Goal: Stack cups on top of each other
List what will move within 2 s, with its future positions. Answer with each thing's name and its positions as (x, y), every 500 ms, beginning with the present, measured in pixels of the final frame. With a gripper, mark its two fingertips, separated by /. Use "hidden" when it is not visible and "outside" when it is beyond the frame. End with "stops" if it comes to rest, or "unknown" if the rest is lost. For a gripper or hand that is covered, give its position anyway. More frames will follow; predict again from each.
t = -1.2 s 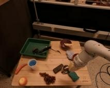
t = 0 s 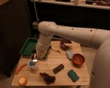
shiny metal cup: (34, 58) (33, 59) (31, 60) (30, 60) (31, 60)
robot's right gripper: (40, 57)/(41, 57) (32, 57)/(33, 57) (33, 58)/(34, 58) (33, 58)/(35, 58) (30, 59)/(39, 57)

